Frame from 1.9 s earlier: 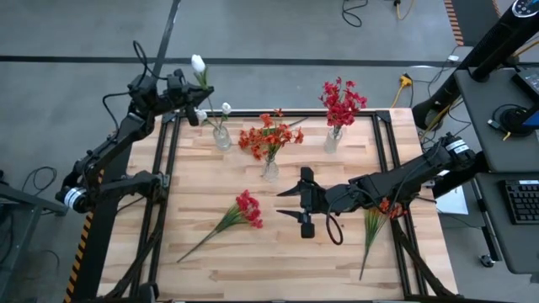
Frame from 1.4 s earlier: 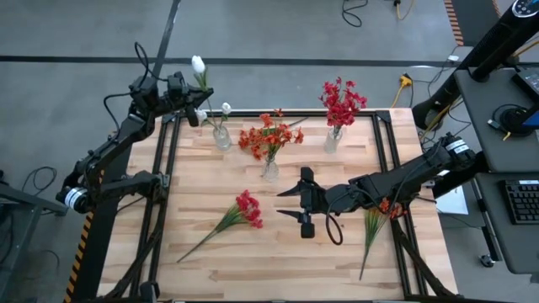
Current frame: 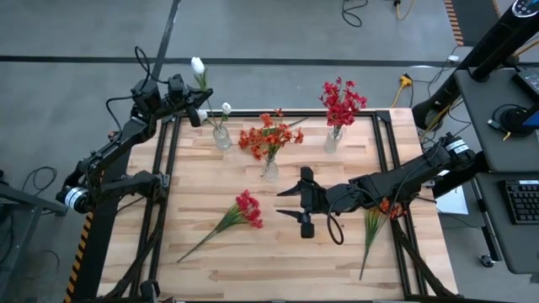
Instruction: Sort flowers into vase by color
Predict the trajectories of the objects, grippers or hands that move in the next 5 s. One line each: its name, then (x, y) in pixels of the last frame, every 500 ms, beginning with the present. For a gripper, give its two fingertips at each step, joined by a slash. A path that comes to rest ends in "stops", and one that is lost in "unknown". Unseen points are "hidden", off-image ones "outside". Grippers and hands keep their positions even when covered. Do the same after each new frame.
white tulip: (203, 84) (203, 84) (203, 84) (203, 85) (204, 89) (204, 101) (205, 114) stops
robot's left gripper: (213, 91)/(213, 91) (213, 91)/(213, 91) (213, 91)/(213, 92) (213, 92)/(213, 93) (213, 92)/(214, 94) (212, 91)/(215, 96) (206, 83)/(211, 93) (200, 79)/(204, 91) (201, 111)/(202, 126) (217, 166)/(219, 181) (221, 209)/(223, 225)
robot's right gripper: (277, 209)/(277, 196) (277, 209)/(277, 196) (277, 209)/(277, 196) (276, 209)/(277, 196) (276, 209)/(277, 196) (276, 209)/(277, 196) (276, 209)/(277, 196) (280, 211)/(281, 198) (301, 219)/(302, 208) (335, 226)/(338, 216) (345, 232)/(349, 222)

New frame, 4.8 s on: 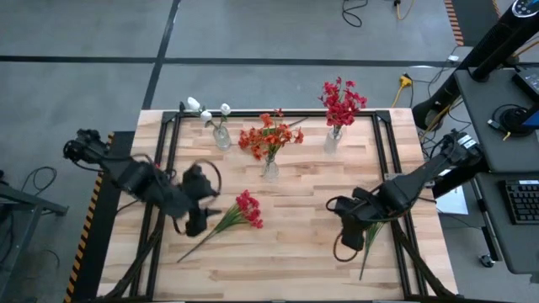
orange flower bunch: (376, 226) (376, 226) (375, 226) (375, 226) (373, 225) (366, 223) (360, 224) (339, 212) (317, 195) (294, 182) (289, 165)
robot's left gripper: (219, 196)/(221, 211) (225, 219)/(227, 235) (229, 220)/(230, 236) (231, 217)/(231, 232) (231, 216)/(231, 231) (232, 213)/(232, 228) (233, 213)/(233, 228) (239, 217)/(238, 233) (243, 212)/(243, 227) (259, 219)/(257, 235) (251, 189)/(253, 205)
robot's right gripper: (343, 231)/(346, 221) (354, 222)/(361, 215) (362, 230)/(376, 225) (365, 234)/(381, 231) (366, 232)/(377, 230) (363, 230)/(368, 228) (363, 230)/(363, 230) (330, 218)/(330, 218) (314, 198)/(314, 198) (280, 196)/(280, 196) (264, 168)/(264, 167)

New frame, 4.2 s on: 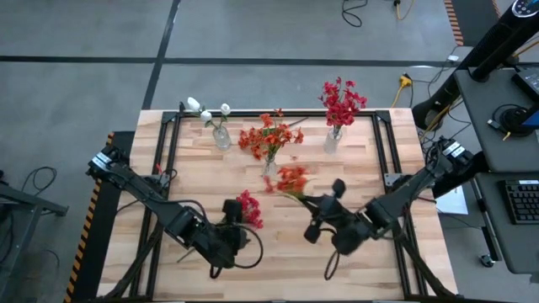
orange flower bunch: (296, 192) (292, 175) (287, 158) (282, 141) (280, 141) (277, 141) (277, 141) (277, 141) (276, 140) stops
robot's left gripper: (253, 223)/(251, 238) (258, 209)/(257, 225) (250, 176)/(254, 190) (258, 164)/(263, 177) (259, 158)/(264, 170) (263, 157)/(269, 170) (265, 153)/(271, 166) (270, 156)/(276, 167) (271, 158)/(274, 164) stops
robot's right gripper: (300, 197)/(300, 197) (270, 188)/(270, 187) (268, 152)/(268, 152) (275, 146)/(275, 146) (275, 149)/(275, 149) (274, 150)/(274, 150) (274, 150)/(274, 150) (274, 150)/(274, 150) (274, 147)/(274, 147) (270, 149)/(270, 149) (272, 142)/(272, 142)

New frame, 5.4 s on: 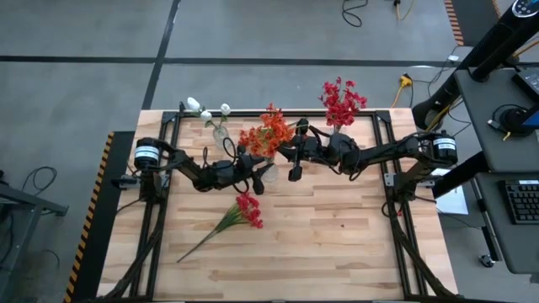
orange flower bunch: (273, 138) (272, 140) (270, 142) stops
robot's left gripper: (270, 159)/(273, 163) (270, 159)/(273, 163) (270, 159)/(273, 163) (270, 159)/(273, 163) (271, 159)/(273, 163) (271, 159)/(273, 163) (270, 159)/(273, 164) (269, 157)/(274, 165) (267, 157)/(272, 167) (259, 162)/(263, 172) (232, 180)/(235, 191)
robot's right gripper: (271, 144)/(271, 144) (270, 147)/(270, 146) (270, 151)/(270, 151) (270, 154)/(270, 154) (268, 157)/(268, 157) (269, 157)/(269, 156) (268, 162)/(269, 154) (271, 165)/(273, 155) (273, 165)/(275, 155) (279, 174)/(280, 164) (291, 183)/(292, 173)

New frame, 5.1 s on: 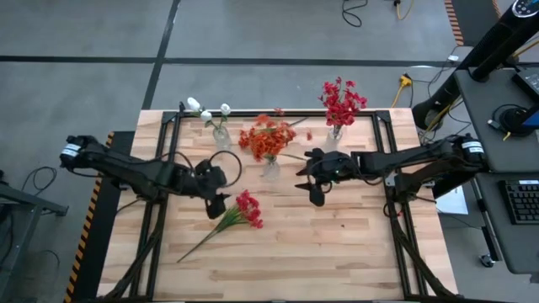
red flower bunch: (231, 220) (231, 220) (231, 220) (231, 220) (232, 220) (237, 220) (241, 220) (260, 226) (274, 214) (283, 212) (290, 210)
robot's left gripper: (226, 185)/(230, 195) (225, 209)/(228, 219) (233, 218)/(237, 230) (220, 219)/(225, 231) (214, 226)/(218, 238) (217, 229)/(217, 230) (222, 226)/(222, 226) (248, 223)/(248, 223) (267, 209)/(267, 209) (280, 208)/(280, 208) (282, 205)/(283, 207)
robot's right gripper: (295, 185)/(296, 176) (301, 198)/(302, 188) (291, 194)/(290, 183) (287, 196)/(286, 184) (290, 202)/(288, 190) (296, 213)/(294, 200) (301, 218)/(299, 205) (305, 217)/(305, 205) (282, 216)/(282, 203) (277, 217)/(276, 204) (276, 209)/(276, 208)

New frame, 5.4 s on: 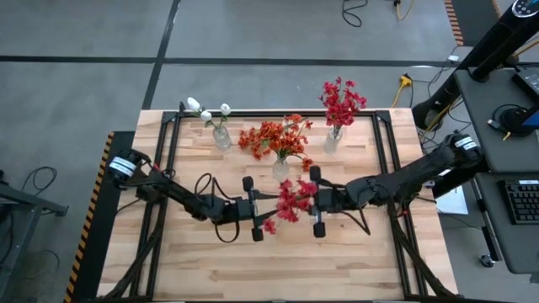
red flower bunch: (293, 203) (336, 151) (359, 129) (374, 114) (375, 109) (376, 104) (375, 102) (370, 106) (365, 104) (357, 106) (348, 108)
robot's left gripper: (281, 198)/(283, 208) (281, 197)/(284, 210) (293, 201)/(295, 214) (294, 195)/(296, 208) (294, 195)/(296, 208) (296, 194)/(299, 207) (312, 195)/(315, 207) (312, 194)/(315, 206) (311, 193)/(315, 204) stops
robot's right gripper: (285, 202)/(285, 202) (323, 151)/(323, 150) (355, 131)/(356, 130) (367, 118)/(367, 118) (363, 109)/(363, 109) (362, 109)/(362, 108) (362, 108)/(363, 108) (355, 114)/(356, 114) (355, 109)/(356, 109) (351, 109)/(352, 108) (343, 111)/(344, 111)

